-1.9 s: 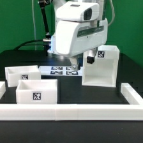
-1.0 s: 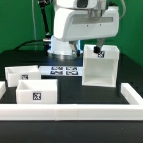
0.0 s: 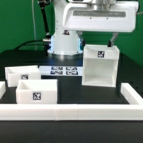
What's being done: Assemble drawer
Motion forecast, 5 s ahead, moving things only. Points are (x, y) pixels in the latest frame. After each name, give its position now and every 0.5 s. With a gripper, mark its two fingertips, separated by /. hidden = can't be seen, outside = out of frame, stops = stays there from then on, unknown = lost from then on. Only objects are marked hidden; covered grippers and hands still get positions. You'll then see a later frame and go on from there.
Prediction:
large white drawer housing: (101, 66) (101, 66) (101, 66) (101, 66) (101, 66) (99, 65) (99, 66) (99, 71) (98, 76) (99, 78) (98, 78)
gripper: (86, 46)/(108, 47) (90, 42)/(111, 43) (100, 43)/(121, 44) (107, 49)/(126, 50) (109, 53)/(123, 54) (115, 53)/(117, 53) (115, 53)/(117, 53) (114, 57)/(115, 57) (115, 62)/(116, 62) (117, 64)/(118, 64) (118, 64)/(119, 64)

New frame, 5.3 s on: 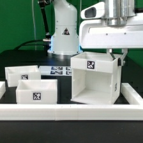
large white drawer housing: (97, 78) (100, 78) (104, 77) (108, 78) (112, 81) (116, 83) stops
gripper: (118, 65)/(119, 65) (120, 64)/(121, 64) (116, 65)/(117, 66) (119, 65)/(119, 65) (123, 71)/(124, 71) (126, 75)/(127, 75) (125, 74)/(129, 75) (109, 58)/(127, 59) (101, 55)/(123, 55) (86, 53)/(111, 52) (69, 52)/(96, 50)

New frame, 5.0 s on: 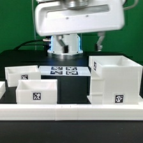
small white drawer with knob: (37, 93) (37, 93) (37, 93) (37, 93) (37, 93) (37, 93) (37, 93) (36, 93) (34, 93) (33, 92) (36, 86)
gripper: (69, 52)/(96, 50) (51, 56)/(78, 54) (43, 62)/(68, 60) (40, 73)/(64, 71) (39, 80)/(62, 78) (39, 84)/(62, 83) (37, 92)/(60, 91) (37, 93)/(59, 92) (47, 93)/(50, 93) (48, 93)/(50, 93) (51, 86)/(52, 86)

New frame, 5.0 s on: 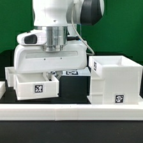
small white drawer with knob: (36, 86) (37, 85) (46, 88) (51, 89) (60, 89) (62, 89) (64, 89) (63, 91) (57, 92) (61, 92) (65, 93)
gripper: (51, 86)/(52, 86) (50, 85)/(51, 84) (52, 86)/(53, 86) (51, 86)/(52, 86) (53, 86)/(53, 86) (55, 87)/(56, 87) (57, 89)/(57, 89) (60, 90)/(60, 89) (52, 90)/(52, 89) (58, 90)/(58, 89) (58, 90)/(58, 90)

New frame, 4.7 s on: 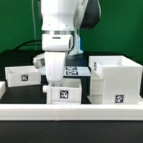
small white drawer with knob: (63, 92) (67, 94) (66, 94) (72, 95) (79, 96) (80, 96) (83, 96) stops
gripper: (57, 90)/(58, 89) (59, 90)/(59, 90) (59, 90)/(59, 90) (67, 92)/(67, 91) (68, 92)/(68, 92) (70, 93)/(70, 92) (71, 93)/(71, 93) (73, 94)/(72, 93) stops

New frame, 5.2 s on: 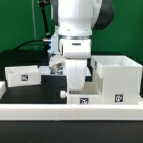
small white drawer with knob: (84, 97) (84, 97) (84, 97) (84, 97) (87, 97) (87, 97) (86, 97) (86, 97) (86, 97) (86, 97) (92, 97)
gripper: (73, 93)/(73, 93) (72, 93)/(72, 93) (72, 93)/(72, 93) (72, 93)/(72, 93) (75, 94)/(74, 93) (75, 95)/(74, 93) (77, 90)/(75, 82) (62, 80)/(61, 72) (52, 88)/(51, 79) (58, 100)/(56, 89) (71, 100)/(68, 90)

